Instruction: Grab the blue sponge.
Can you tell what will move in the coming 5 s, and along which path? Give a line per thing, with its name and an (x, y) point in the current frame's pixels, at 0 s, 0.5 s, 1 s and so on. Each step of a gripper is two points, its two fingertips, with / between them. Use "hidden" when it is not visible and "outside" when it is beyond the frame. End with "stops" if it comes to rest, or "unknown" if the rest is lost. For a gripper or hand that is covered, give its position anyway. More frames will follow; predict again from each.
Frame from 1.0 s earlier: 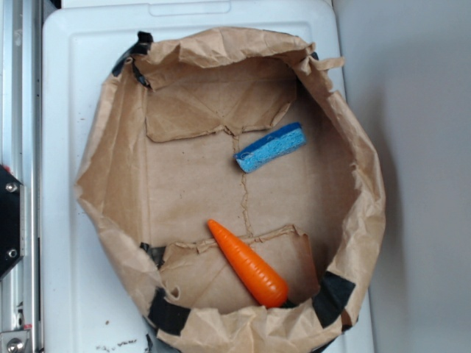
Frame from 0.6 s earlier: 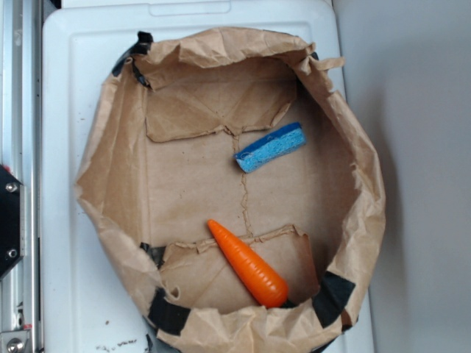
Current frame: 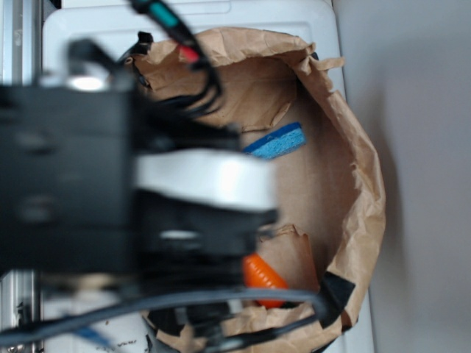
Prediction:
robot's right gripper: (175, 170)/(197, 270) (150, 95)/(190, 174) (150, 93)/(190, 171) (196, 102)/(238, 171) (267, 107)/(305, 166) (260, 125)/(285, 169) (242, 146)/(253, 166) (233, 138)/(245, 156) (221, 142)/(242, 179) (232, 116)/(269, 177) (249, 104)/(283, 165)

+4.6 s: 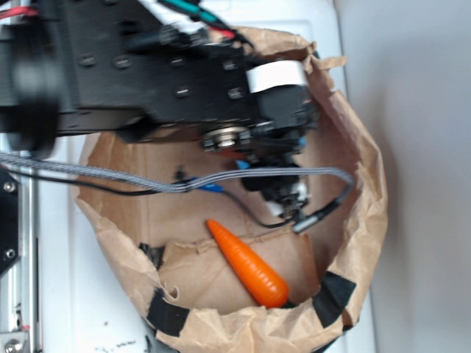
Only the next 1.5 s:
robot's right gripper: (240, 114)/(278, 176) (250, 102)/(283, 162) (242, 113)/(266, 161) (243, 127)/(257, 155)

